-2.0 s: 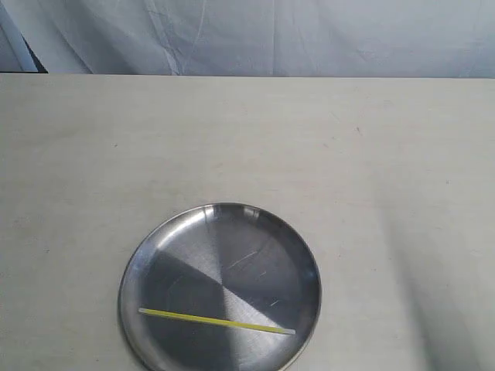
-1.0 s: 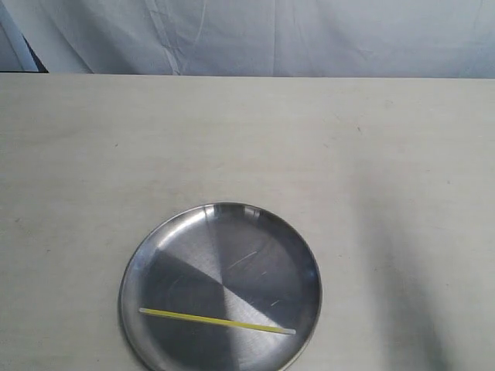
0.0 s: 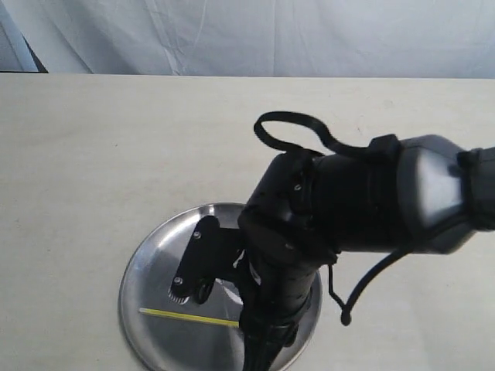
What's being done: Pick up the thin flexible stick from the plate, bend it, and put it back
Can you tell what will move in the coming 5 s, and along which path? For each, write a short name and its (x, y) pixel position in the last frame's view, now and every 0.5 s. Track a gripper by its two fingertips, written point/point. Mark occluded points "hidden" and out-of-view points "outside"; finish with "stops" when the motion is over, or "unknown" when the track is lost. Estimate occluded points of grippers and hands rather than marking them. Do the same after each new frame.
thin yellow flexible stick: (217, 322) (217, 322) (217, 322) (219, 318) (218, 291) (187, 247) (162, 299) (182, 269) (193, 243) stops
robot's right gripper: (266, 337)/(274, 300) (270, 335)/(280, 300) (266, 340)/(274, 314) (275, 336)/(278, 326) (262, 309)/(263, 307) (247, 263)/(248, 262) (242, 292)/(242, 292) (158, 314)/(176, 274) (159, 254)/(175, 219) (200, 227)/(221, 198) (192, 252)/(211, 222)

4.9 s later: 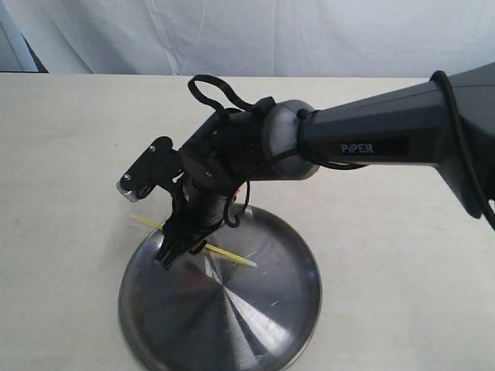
thin yellow flexible stick: (193, 241) (199, 237) (208, 238) (200, 216) (189, 217) (148, 218) (72, 235) (54, 236) (49, 249) (27, 270) (2, 292)
robot's left gripper: outside outside outside outside outside outside (5, 211)/(1, 221) (6, 212)/(4, 223) (6, 212)/(4, 223) (6, 212)/(7, 223) outside
robot's right gripper: (184, 245)/(205, 215) (215, 259)/(230, 230) (222, 252)/(224, 249) (212, 222)/(214, 219) (217, 258)/(220, 255) (159, 251)/(163, 248) (90, 293)/(94, 288) (84, 289)/(88, 284) (82, 299)/(86, 294) (51, 357)/(55, 350) (35, 341)/(39, 334)

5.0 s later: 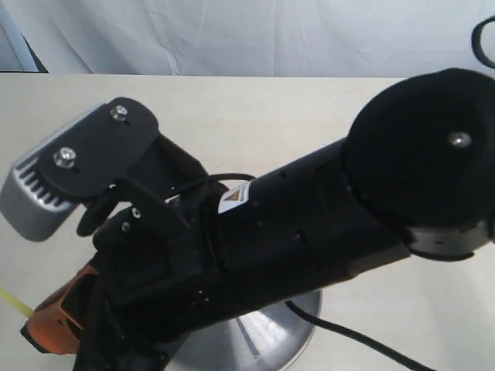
thin yellow flexible stick: (2, 292) (14, 236) (25, 192) (39, 177) (54, 177) (70, 176) (104, 138) (159, 144) (158, 130) (181, 144) (191, 150)
robot's left gripper: outside outside (23, 92)/(23, 93) (50, 41)/(50, 40) (90, 74)/(90, 74) (89, 66)/(88, 65) (79, 57)/(79, 56) (167, 45)/(168, 45) (180, 70)/(181, 70) (173, 92)/(174, 92) (187, 69)/(187, 69)
robot's right gripper: (35, 341)/(39, 334) (17, 330)/(64, 267) (51, 255)/(56, 249) (61, 190)/(66, 186) (56, 262)/(60, 255) (72, 279)/(95, 248) (139, 218)/(141, 216) (182, 252)/(184, 248) (198, 208)/(199, 207) (188, 214)/(190, 211) (245, 217)/(246, 215)

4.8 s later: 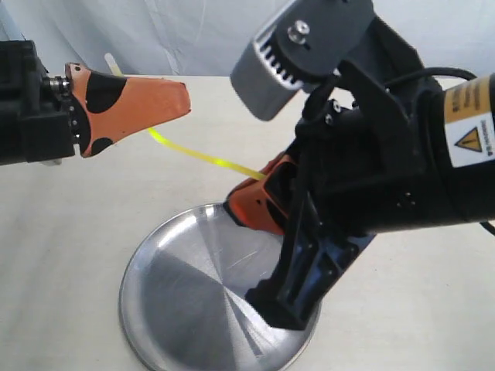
thin yellow flexible stick: (195, 152) (186, 147) (178, 142) (173, 145) (172, 152) (203, 157) (224, 220) (238, 268) (232, 280) (230, 290) (230, 290)
robot's left gripper: (190, 97)/(191, 98) (183, 54)/(183, 54) (157, 85)/(159, 85) (159, 79)/(160, 79) (172, 84)/(173, 85) (159, 79)/(186, 97) (73, 38)/(96, 55) outside outside (4, 112)/(4, 112) outside
robot's right gripper: (232, 211)/(234, 208) (212, 213)/(214, 211) (226, 199)/(227, 197) (222, 196)/(224, 194) (226, 234)/(227, 233) (252, 214)/(253, 212) (294, 270)/(295, 269) (270, 311)/(271, 310) (243, 286)/(257, 271) (249, 205)/(249, 204) (248, 201)/(249, 201)

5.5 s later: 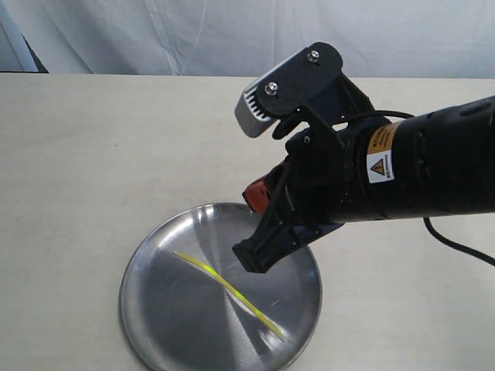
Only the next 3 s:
robot's right gripper: (248, 201)/(249, 201) (248, 201)/(249, 201) (246, 201)/(247, 201) (251, 191)/(252, 191) (441, 172)/(441, 172) outside outside

